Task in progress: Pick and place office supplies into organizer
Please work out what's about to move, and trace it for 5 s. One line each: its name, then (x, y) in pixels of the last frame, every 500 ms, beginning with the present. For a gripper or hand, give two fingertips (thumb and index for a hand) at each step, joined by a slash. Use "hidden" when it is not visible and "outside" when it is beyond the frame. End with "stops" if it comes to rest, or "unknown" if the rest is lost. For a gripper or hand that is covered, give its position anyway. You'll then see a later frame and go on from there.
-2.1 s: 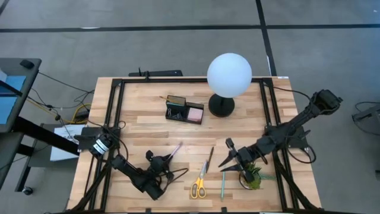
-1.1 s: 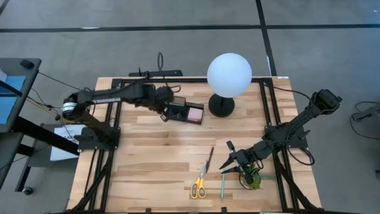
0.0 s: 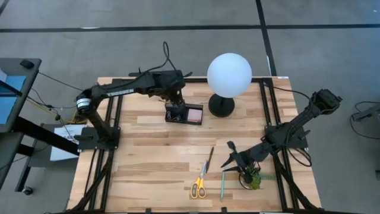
robot's left gripper: (176, 94)/(179, 98) (176, 104)/(179, 110) (170, 125)/(173, 131) (166, 133)/(169, 138) (165, 137)/(168, 142) (165, 137)/(168, 142) (164, 138)/(168, 143) stops
robot's right gripper: (223, 172)/(222, 169) (222, 184)/(220, 182) (223, 195)/(220, 194) (225, 196)/(222, 196) (223, 202)/(220, 202) (223, 205)/(220, 205) (221, 200)/(218, 200) (222, 199)/(220, 199) (222, 199)/(220, 199) (214, 194)/(213, 194) (208, 191)/(206, 191)

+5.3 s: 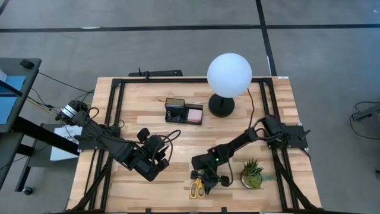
robot's left gripper: (165, 141)/(168, 146) (165, 140)/(169, 145) (165, 140)/(169, 145) (166, 139)/(170, 144) (180, 154)/(183, 158) (198, 147)/(201, 151) (211, 147)/(215, 151) (208, 147)/(212, 151) (206, 145)/(209, 149) (208, 148)/(212, 152) (204, 147)/(208, 151)
robot's right gripper: (208, 192)/(208, 192) (208, 189)/(208, 189) (211, 183)/(211, 183) (212, 173)/(212, 173) (228, 171)/(228, 171) (243, 168)/(243, 168) (265, 173)/(265, 173) (262, 174)/(262, 174) (248, 164)/(248, 164) (240, 155)/(240, 155) (241, 153)/(241, 153)

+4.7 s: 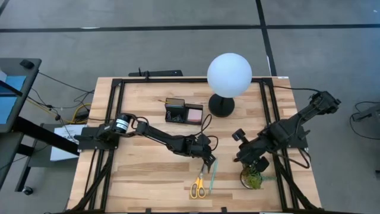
dark brown pen: (210, 160) (210, 160) (210, 160) (210, 160) (213, 152) (214, 146) (213, 144) (213, 143) (213, 143) hidden hidden
robot's left gripper: (207, 148)/(211, 152) (194, 145)/(198, 149) (209, 143)/(212, 147) (207, 148)/(211, 152) (199, 141)/(204, 144) (197, 136)/(199, 142) (204, 144)/(206, 150) (206, 144)/(209, 149) (206, 147)/(206, 147) (182, 121)/(182, 121) (172, 107)/(172, 107)
robot's right gripper: (239, 155)/(239, 155) (243, 152)/(243, 152) (243, 152)/(243, 152) (244, 154)/(244, 154) (246, 156)/(246, 156) stops

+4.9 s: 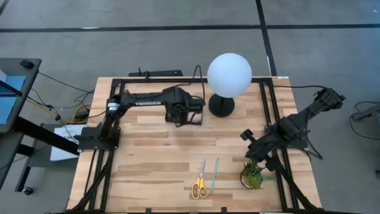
robot's left gripper: (173, 108)/(174, 108) (169, 104)/(170, 104) (161, 112)/(161, 113) (160, 108)/(161, 110) (170, 104)/(171, 106) (173, 97)/(175, 104) (170, 98)/(175, 104) (184, 137)/(189, 143) (188, 151)/(194, 156) (190, 162)/(193, 170) (203, 188)/(201, 197)
robot's right gripper: (249, 157)/(249, 157) (247, 158)/(247, 158) (246, 159)/(246, 159) (246, 159)/(246, 159) (246, 159)/(246, 159) (246, 159)/(246, 159) (244, 153)/(244, 153) (243, 166)/(243, 166) (226, 157)/(226, 157) (220, 160)/(220, 160) (215, 166)/(215, 166)

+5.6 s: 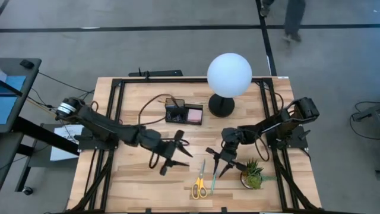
teal pen: (214, 175) (214, 175) (214, 175) (214, 175) (214, 175) (214, 175) (214, 175) (214, 175) (217, 175) (233, 184) (240, 191)
small potted plant: (252, 176) (252, 176) (252, 176) (252, 176) (252, 176) (252, 176) (252, 176) (252, 176) (252, 176) (253, 178) (259, 185)
human hand: outside (296, 24)/(291, 26) (311, 82)/(305, 79) (327, 140)/(320, 133) outside outside outside outside outside outside outside
robot's left gripper: (193, 158)/(190, 166) (185, 156)/(183, 164) (185, 159)/(182, 167) (185, 159)/(183, 167) (185, 159)/(183, 167) (186, 155)/(184, 164) stops
robot's right gripper: (219, 178)/(214, 176) (220, 182)/(215, 179) (219, 177)/(213, 175) (216, 177)/(212, 175) (218, 174)/(214, 172) (218, 174)/(214, 172) (218, 174)/(214, 173) (217, 175)/(216, 175) (212, 172)/(212, 172) (223, 181)/(223, 180) (234, 197)/(233, 197)

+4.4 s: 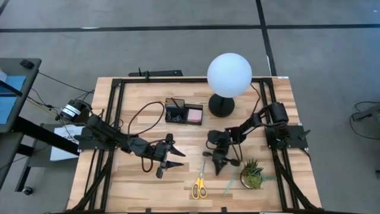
teal pen: (231, 182) (239, 190) (243, 194) (244, 194) (244, 194) (244, 194) (244, 194) hidden hidden hidden hidden
small potted plant: (252, 176) (258, 184) (259, 187) stops
robot's left gripper: (186, 156)/(184, 164) (186, 153)/(185, 161) (187, 150)/(186, 157) (218, 173)/(217, 181) (243, 194)/(241, 202) (242, 199)/(240, 207) (223, 174)/(221, 182) (209, 152)/(208, 161) (206, 141)/(206, 150) (205, 146)/(205, 155) (203, 145)/(203, 154)
robot's right gripper: (217, 176)/(217, 176) (237, 196)/(235, 196) (223, 188)/(223, 188) (240, 175)/(240, 175) (261, 163)/(261, 163) (252, 163)/(252, 163) (253, 194)/(253, 194) (246, 200)/(246, 200) (246, 207)/(246, 207) (239, 199)/(239, 199) (228, 186)/(228, 186)

